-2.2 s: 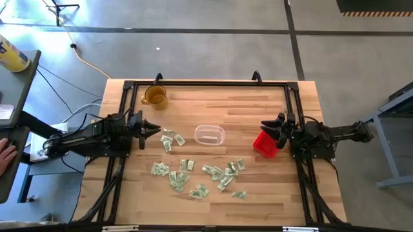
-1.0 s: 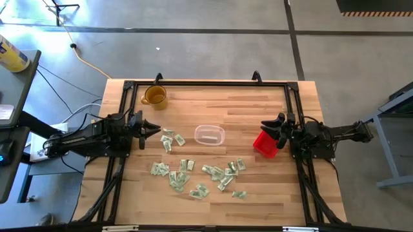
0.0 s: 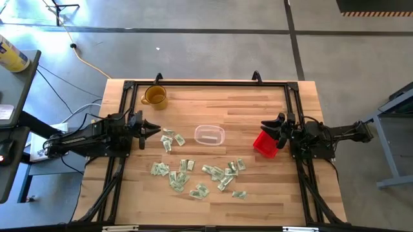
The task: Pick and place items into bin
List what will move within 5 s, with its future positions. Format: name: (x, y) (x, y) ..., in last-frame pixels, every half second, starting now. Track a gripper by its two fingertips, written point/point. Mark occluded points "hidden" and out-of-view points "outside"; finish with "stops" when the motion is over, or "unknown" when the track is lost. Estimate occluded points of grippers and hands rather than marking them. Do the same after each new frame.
robot's left gripper: (160, 128)/(161, 131) (160, 128)/(161, 131) (158, 113)/(157, 114) (153, 105)/(153, 106) (154, 108)/(153, 108) (160, 118)/(160, 118) (161, 121)/(161, 122) (161, 123)/(161, 123) (161, 123)/(161, 123) (161, 123)/(161, 123) (161, 127)/(161, 127)
robot's right gripper: (261, 127)/(261, 122) (261, 127)/(261, 122) (264, 117)/(265, 114) (285, 97)/(283, 97) (256, 114)/(256, 114) (244, 162)/(249, 159) (238, 162)/(246, 159) (239, 162)/(245, 159) (238, 163)/(245, 160) (233, 153)/(233, 152) (212, 129)/(213, 129)

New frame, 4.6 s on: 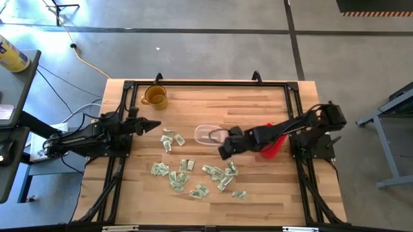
small green packet: (168, 132) (168, 132) (168, 132) (168, 132) hidden hidden (169, 133) hidden hidden hidden (207, 136)
robot's left gripper: (161, 123)/(161, 124) (161, 127)/(161, 127) (161, 125)/(161, 127) (167, 130)/(168, 132) (168, 129)/(167, 132) (169, 128)/(168, 133) (170, 129)/(169, 136) (170, 130)/(170, 130) (202, 126)/(202, 127) (197, 125)/(196, 132) (181, 133)/(177, 140)
robot's right gripper: (226, 147)/(227, 147) (211, 131)/(211, 131) (216, 126)/(224, 121) (242, 136)/(249, 128) (240, 141)/(246, 132) (240, 149)/(246, 140) (239, 150)/(245, 142) (239, 149)/(245, 141) (247, 145)/(254, 137) stops

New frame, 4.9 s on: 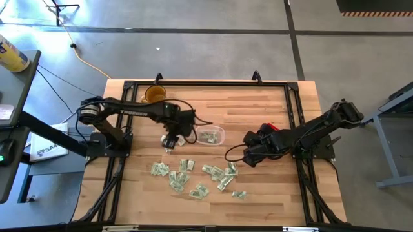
small green packet: (179, 140) (179, 140) hidden hidden (206, 137) (206, 137) (206, 137) (206, 137) hidden (206, 137) (206, 137)
small green packet: (232, 167) (232, 167) (232, 167) (232, 167) (232, 167) hidden hidden hidden hidden (204, 137) (204, 137)
small green packet: (231, 172) (231, 172) (231, 172) (231, 172) (231, 172) hidden (231, 172) (227, 167) stops
robot's left gripper: (179, 132)/(176, 140) (182, 134)/(178, 141) (182, 136)/(182, 137) (205, 132)/(204, 132) (191, 121)/(190, 133) (171, 124)/(173, 133) (169, 122)/(170, 130) (169, 121)/(170, 129) (166, 122)/(167, 129) (156, 136)/(158, 145) (164, 141)/(170, 146)
robot's right gripper: (248, 146)/(253, 138) (247, 147)/(253, 139) (248, 147)/(253, 139) (249, 144)/(254, 137) (240, 154)/(243, 145) (229, 165)/(235, 159) (230, 168)/(238, 164) (229, 164)/(230, 163) (208, 134)/(208, 133) (213, 135)/(218, 125) (237, 145)/(244, 133)

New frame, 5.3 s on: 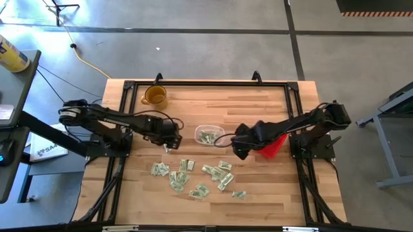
small green packet: (167, 146) (166, 148) hidden (209, 136) stops
small green packet: hidden hidden (163, 137) (163, 137) hidden hidden hidden hidden (206, 135) stops
robot's left gripper: (164, 144)/(172, 146) (163, 146)/(166, 148) (194, 127)/(195, 127) (189, 132)/(193, 140) (164, 132)/(163, 142) (166, 136)/(165, 142) (191, 127)/(190, 128) (199, 125)/(199, 134) (173, 129)/(174, 139) (165, 127)/(166, 135) (163, 125)/(164, 134)
robot's right gripper: (242, 144)/(251, 134) (244, 142)/(252, 132) (246, 133)/(255, 124) (247, 134)/(256, 125) (245, 133)/(254, 123) (245, 133)/(254, 123) (246, 132)/(255, 122) (247, 133)/(255, 123) (239, 157)/(241, 145) (225, 171)/(230, 159) (225, 168)/(227, 162)

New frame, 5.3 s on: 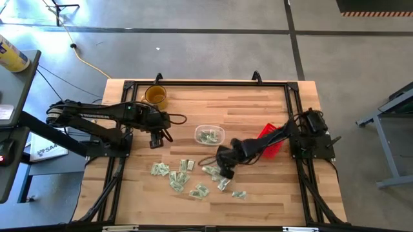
small green packet: (155, 169) hidden hidden hidden hidden hidden (208, 135) stops
small green packet: (164, 170) hidden hidden hidden hidden (163, 163) (163, 163) (163, 163) (163, 163) hidden (208, 133)
robot's left gripper: (163, 125)/(164, 133) (159, 133)/(161, 140) (150, 155)/(156, 160) (149, 169)/(156, 172) (153, 166)/(154, 166) (180, 136)/(180, 136) (199, 132)/(200, 136) (166, 150)/(169, 157) (160, 157)/(166, 162) (167, 157)/(168, 157) (205, 127)/(205, 128)
robot's right gripper: (225, 158)/(225, 157) (214, 138)/(216, 136) (224, 137)/(229, 126) (230, 134)/(234, 123) (230, 134)/(234, 123) (234, 132)/(239, 121) (250, 134)/(258, 123) (240, 140)/(246, 129) (240, 138)/(246, 128) stops

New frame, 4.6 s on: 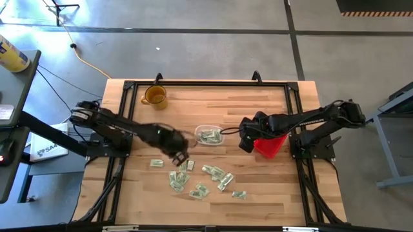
small green packet: (157, 163) (157, 163) (157, 163) hidden hidden hidden (210, 135) stops
robot's left gripper: (176, 150)/(176, 151) (206, 126)/(207, 128) (175, 142)/(176, 151) (158, 158)/(158, 167) (164, 155)/(164, 155) (203, 129)/(203, 129) (190, 130)/(190, 142) (171, 138)/(172, 147) (172, 137)/(172, 146) stops
robot's right gripper: (243, 137)/(248, 127) (242, 136)/(249, 126) (242, 135)/(247, 125) (239, 137)/(244, 126) (240, 137)/(245, 127) (245, 136)/(253, 127) (245, 153)/(247, 141) (245, 196)/(244, 183) (235, 199)/(238, 188) (237, 188)/(239, 183) (236, 184)/(238, 178)

